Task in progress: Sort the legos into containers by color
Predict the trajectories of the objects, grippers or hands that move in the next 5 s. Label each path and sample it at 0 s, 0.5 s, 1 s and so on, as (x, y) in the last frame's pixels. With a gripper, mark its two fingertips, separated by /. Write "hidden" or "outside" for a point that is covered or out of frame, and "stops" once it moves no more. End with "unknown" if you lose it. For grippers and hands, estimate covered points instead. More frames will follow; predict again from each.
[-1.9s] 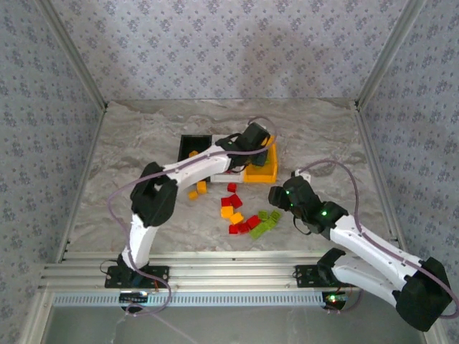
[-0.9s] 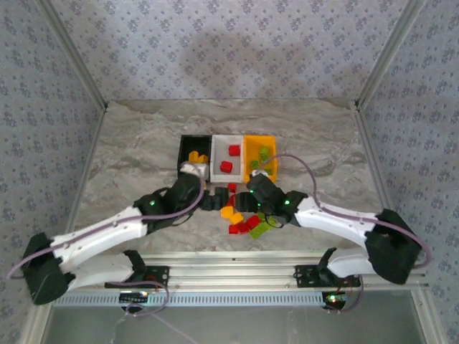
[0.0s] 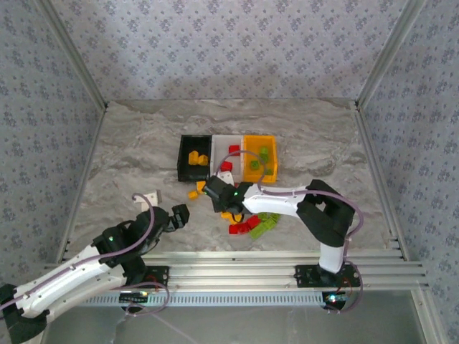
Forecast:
robot's left gripper: (159, 213)/(183, 207) (159, 213)/(184, 207) (169, 209)/(194, 206) (180, 205)/(204, 205) (202, 204)/(223, 208) (214, 204)/(232, 209) (196, 211)/(215, 215) (203, 209)/(220, 214) (205, 204)/(216, 207) (187, 154)/(198, 152) (185, 149)/(203, 145)
robot's right gripper: (219, 201)/(231, 199) (220, 195)/(227, 192) (224, 156)/(231, 155) (217, 146)/(234, 146) (239, 165)/(256, 166) (256, 171)/(273, 174) (258, 171)/(275, 175) (261, 174)/(278, 177) (264, 173)/(281, 177) (264, 177)/(282, 181) (262, 182)/(279, 185)

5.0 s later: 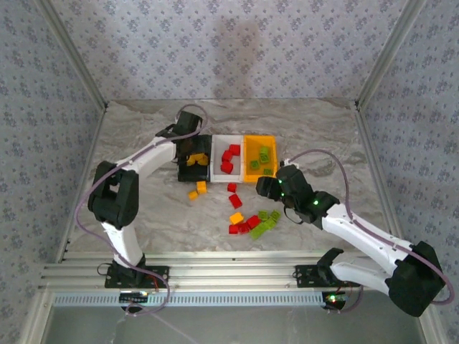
red lego brick: (235, 201) (235, 201) (235, 201) hidden hidden (225, 157) stops
robot's left gripper: (187, 148)/(205, 145) (191, 171)/(215, 170) (173, 203)/(196, 199) (168, 203)/(191, 198) (167, 209)/(190, 203) (169, 210)/(192, 205) (178, 199)/(200, 199) (180, 193)/(198, 193) (185, 196)/(193, 196) (185, 184)/(193, 184) (184, 157)/(196, 155)
robot's right gripper: (261, 182)/(278, 186) (237, 197)/(255, 195) (227, 200)/(244, 196) (232, 200)/(239, 198) (222, 153)/(230, 152) (218, 148)/(235, 147) (225, 155)/(243, 154) (230, 151)/(249, 152) (234, 154)/(252, 154) (243, 164)/(261, 166) (254, 173)/(272, 175)

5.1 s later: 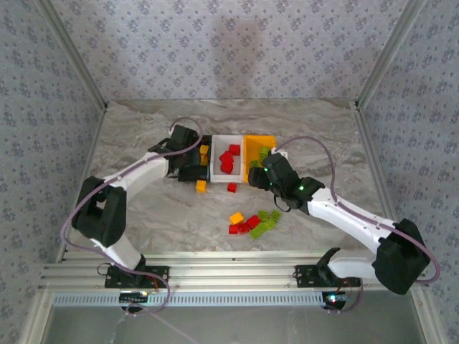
yellow lego brick: (202, 187) (202, 187) hidden hidden hidden hidden (196, 156) stops
red lego brick: (243, 228) (243, 228) (243, 228) (243, 228) (243, 228) (243, 228) (243, 228) (243, 230) (243, 234) (243, 238) (243, 241)
small green lego brick: (263, 215) (263, 215) (263, 215) (263, 215) (263, 215) (263, 215) (263, 215) hidden hidden hidden (270, 208)
robot's left gripper: (184, 158)/(195, 156) (188, 160)/(212, 158) (189, 194)/(210, 197) (192, 188)/(205, 190) (200, 192)/(207, 193) (188, 156)/(195, 155) (188, 151)/(200, 148) (194, 154)/(218, 152) (184, 198)/(207, 196) (181, 197)/(205, 193) (179, 199)/(202, 195)
robot's right gripper: (254, 173)/(271, 175) (256, 175)/(274, 178) (257, 178)/(275, 181) (258, 177)/(276, 179) (260, 177)/(278, 180) (260, 178)/(278, 182) (257, 182)/(275, 185) (242, 201)/(260, 200) (242, 216)/(257, 213) (249, 221)/(260, 219) (240, 198)/(251, 195)

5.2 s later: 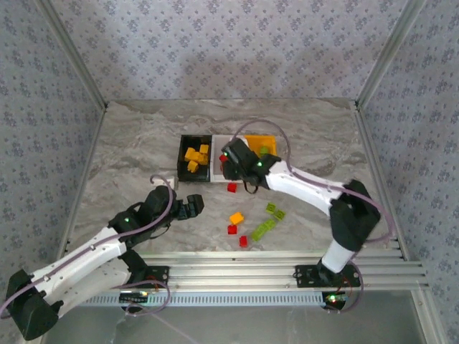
red lego brick: (232, 187) (232, 187) (232, 187) (232, 187) hidden hidden hidden hidden hidden (227, 148) (227, 148)
robot's left gripper: (176, 203)/(199, 199) (176, 206)/(198, 202) (191, 205)/(213, 203) (218, 193)/(236, 197) (225, 187)/(237, 190) (224, 191)/(231, 192) (190, 166)/(197, 165) (194, 154)/(201, 152) (222, 143)/(232, 141) (216, 143)/(239, 139) (206, 185)/(229, 185)
robot's right gripper: (229, 168)/(239, 167) (225, 145)/(239, 145) (233, 147)/(251, 149) (255, 167)/(273, 170) (262, 165)/(281, 169) (263, 164)/(282, 168) (264, 170)/(283, 174) (265, 172)/(283, 177) (266, 174)/(285, 178) (263, 185)/(282, 188) (271, 206)/(290, 211)

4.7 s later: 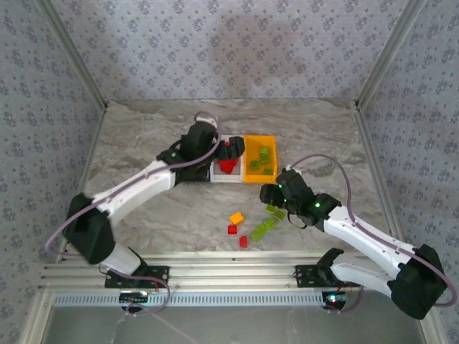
small green lego brick: (270, 208) (270, 208) (270, 208) hidden hidden hidden (252, 153) stops
robot's left gripper: (217, 146)/(240, 143) (201, 192)/(223, 191) (191, 196)/(213, 194) (185, 200)/(208, 196) (184, 198)/(207, 194) (184, 200)/(207, 196) (184, 201)/(207, 197) (182, 204)/(204, 201) stops
robot's right gripper: (265, 191)/(283, 195) (271, 207)/(290, 211) (262, 201)/(280, 202) (263, 207)/(275, 207) (261, 193)/(269, 193) (253, 150)/(262, 151) (256, 160)/(274, 163) (275, 208)/(293, 211) (274, 212)/(286, 214) (273, 198)/(280, 199) (259, 154)/(266, 155)

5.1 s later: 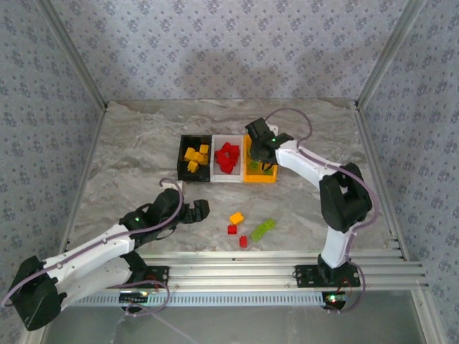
yellow lego brick: (236, 218) (236, 218) (236, 218) hidden hidden hidden hidden hidden (196, 149) stops
robot's left gripper: (183, 208)/(205, 205) (195, 209)/(216, 209) (222, 214)/(240, 223) (229, 213)/(242, 221) (228, 211)/(235, 214) (188, 161)/(196, 160) (191, 144)/(198, 142) (188, 144)/(206, 139) (185, 186)/(207, 182) (163, 207)/(184, 198) (165, 210)/(187, 201)
robot's right gripper: (258, 153)/(267, 154) (254, 152)/(271, 155) (267, 181)/(285, 185) (273, 180)/(292, 186) (277, 179)/(295, 185) (278, 181)/(296, 187) (277, 185)/(295, 191) (264, 193)/(282, 196) (232, 219)/(251, 213) (223, 230)/(237, 224) (223, 211)/(231, 209)

